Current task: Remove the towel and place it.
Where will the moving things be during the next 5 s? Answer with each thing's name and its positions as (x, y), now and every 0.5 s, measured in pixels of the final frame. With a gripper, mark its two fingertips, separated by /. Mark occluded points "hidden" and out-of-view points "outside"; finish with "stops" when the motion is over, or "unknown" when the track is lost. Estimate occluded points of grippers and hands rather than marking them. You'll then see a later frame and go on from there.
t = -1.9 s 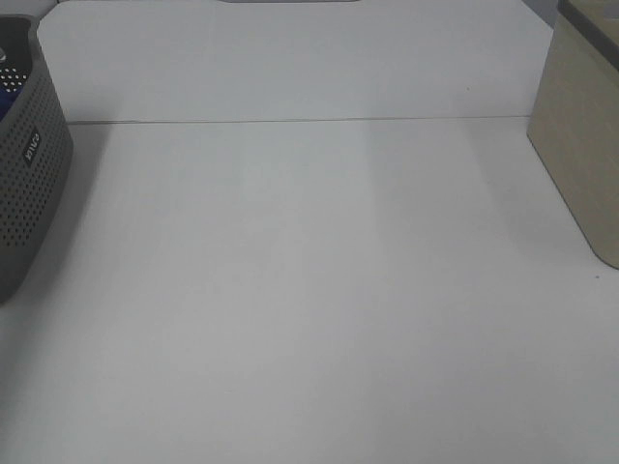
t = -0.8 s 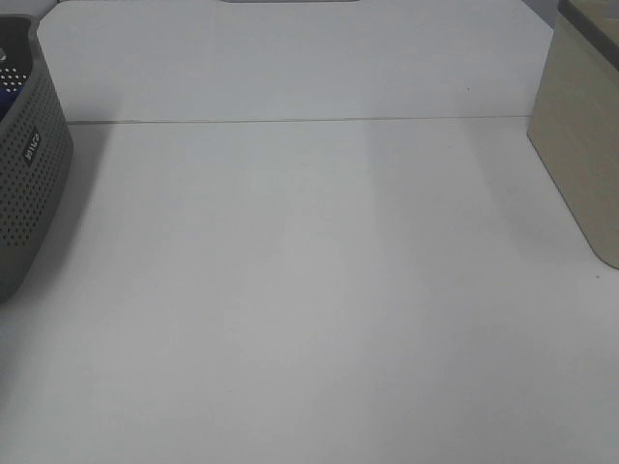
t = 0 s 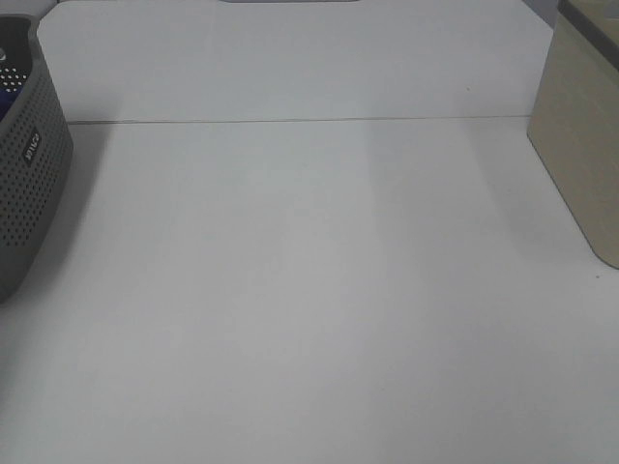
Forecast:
blue towel: (5, 103) (5, 103) (7, 96) (24, 64) (93, 70) (143, 79) (148, 84) (147, 86) (149, 87) (153, 89) (165, 90)
right gripper: outside outside outside outside (545, 158)/(565, 122) (385, 102)/(416, 59) (224, 125)/(258, 83) (183, 144)/(206, 115) (203, 143)/(208, 134) (213, 157)/(217, 149) (244, 150)/(248, 142)

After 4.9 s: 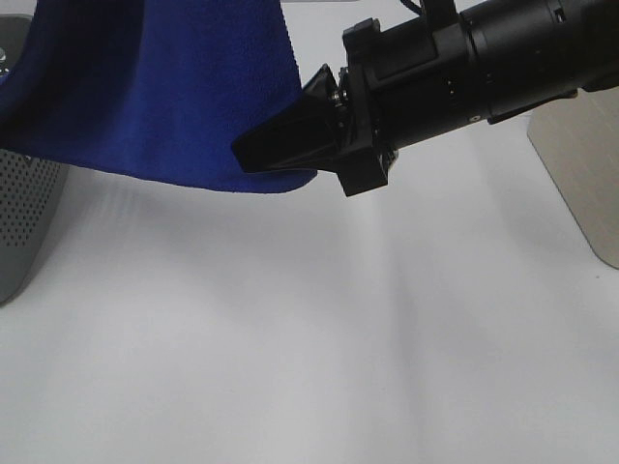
blue towel: (162, 92) (182, 78) (231, 58) (354, 105) (294, 98) (271, 79) (286, 69) (311, 76) (335, 83) (337, 103) (332, 128)
right gripper: (236, 157)/(240, 149) (299, 108)/(302, 100) outside outside outside outside outside outside outside outside (530, 106)/(520, 95)

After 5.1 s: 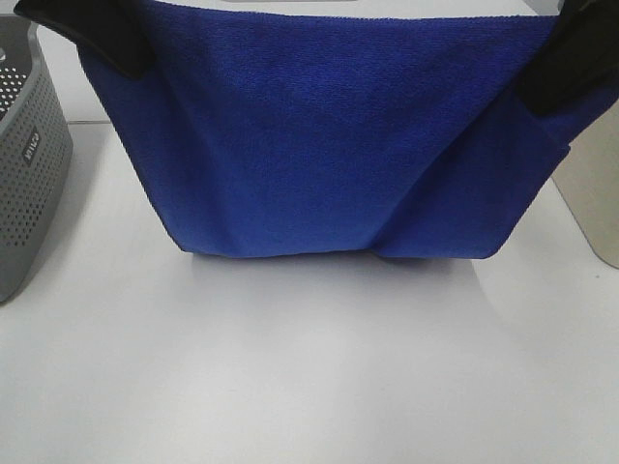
blue towel: (331, 131) (336, 108) (323, 99) (313, 80) (299, 68) (297, 62) (293, 68) (295, 75) (295, 72) (304, 85) (312, 108)

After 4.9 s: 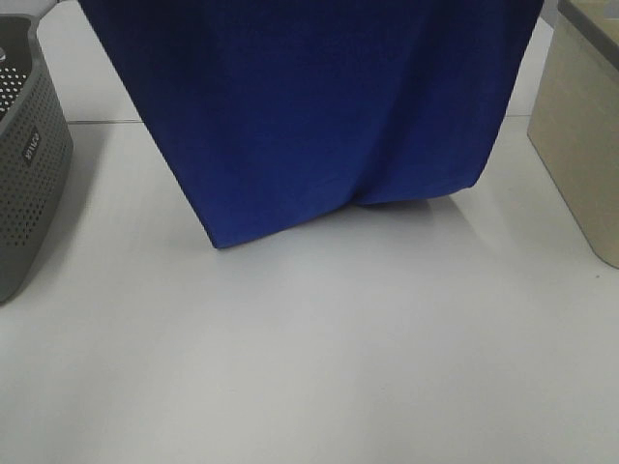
blue towel: (312, 97) (312, 178) (316, 233) (306, 298) (304, 334) (302, 346) stops
left gripper: outside (52, 175)/(63, 163) outside (14, 342)/(26, 327) (12, 440)/(25, 422) outside outside outside (5, 462)/(66, 462) (0, 321)/(57, 302) (68, 198)/(118, 187)
right gripper: outside (530, 199)/(520, 187) (559, 229)/(550, 214) (589, 291)/(579, 274) (585, 380)/(575, 362) (580, 429)/(568, 412) (587, 450)/(569, 431) (616, 462)/(552, 435) (617, 430)/(552, 389) (617, 244)/(555, 212) (567, 170)/(511, 144)

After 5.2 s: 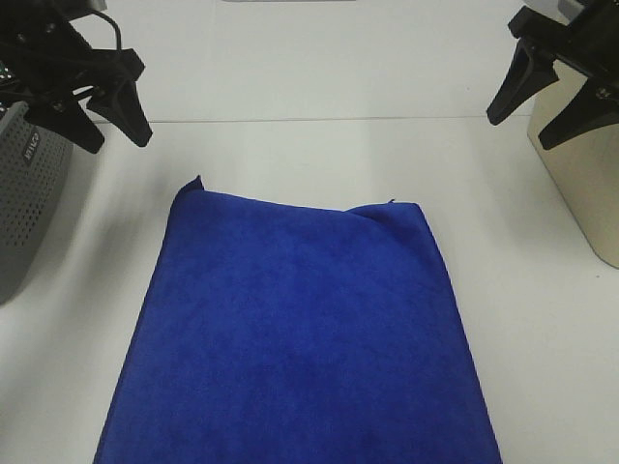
blue towel: (298, 348) (298, 348) (298, 348) (298, 348) (298, 348) (298, 347) (302, 336) (309, 314) (314, 302) stops
left gripper: (97, 149)/(144, 142) (134, 170)/(176, 165) (145, 189)/(187, 184) (159, 201)/(198, 196) (177, 201)/(213, 197) (206, 197)/(226, 196) (223, 167)/(231, 166) (238, 115)/(246, 111) (250, 94)/(258, 89) (255, 114)/(263, 109) (256, 122)/(264, 117)
right gripper: (545, 144)/(492, 120) (508, 170)/(462, 149) (481, 200)/(439, 180) (454, 220)/(413, 202) (426, 220)/(383, 206) (409, 218)/(387, 214) (402, 185)/(396, 183) (401, 121)/(396, 116) (396, 87)/(392, 80) (388, 98)/(384, 92) (384, 104)/(381, 99)

